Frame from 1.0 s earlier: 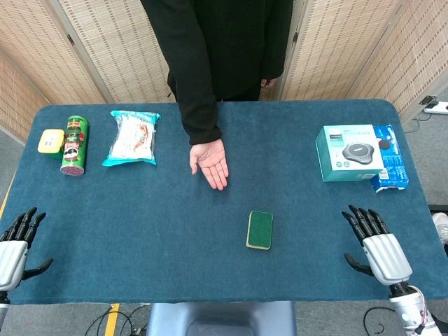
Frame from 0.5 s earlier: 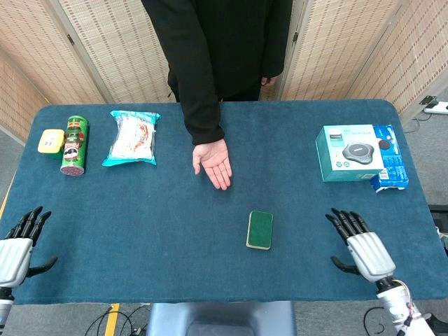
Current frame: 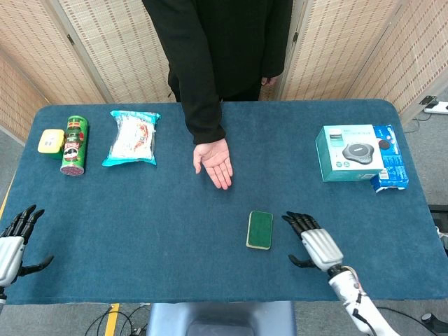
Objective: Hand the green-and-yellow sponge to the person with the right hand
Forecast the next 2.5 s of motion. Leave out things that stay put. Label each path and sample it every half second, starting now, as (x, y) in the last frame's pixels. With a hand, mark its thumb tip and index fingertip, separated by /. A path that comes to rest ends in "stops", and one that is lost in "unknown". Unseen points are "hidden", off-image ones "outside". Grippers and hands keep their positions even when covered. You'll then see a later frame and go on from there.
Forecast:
green-and-yellow sponge: (260, 230) (259, 230) (258, 221) (251, 174) (235, 167) (229, 165)
left robot hand: (53, 256)/(44, 210) (46, 257)/(34, 209) (40, 255)/(27, 209) (44, 253)/(32, 207) (39, 252)/(25, 206) (41, 251)/(28, 206)
right robot hand: (289, 255)/(282, 216) (264, 248)/(257, 211) (262, 239)/(256, 205) (253, 194)/(251, 158) (237, 188)/(234, 148) (273, 211)/(270, 168)
human hand (outstretched) on the left: (197, 173)/(218, 188) (198, 173)/(221, 188) (195, 175)/(221, 190) (197, 177)/(223, 192) (200, 179)/(227, 191) (199, 181)/(228, 193)

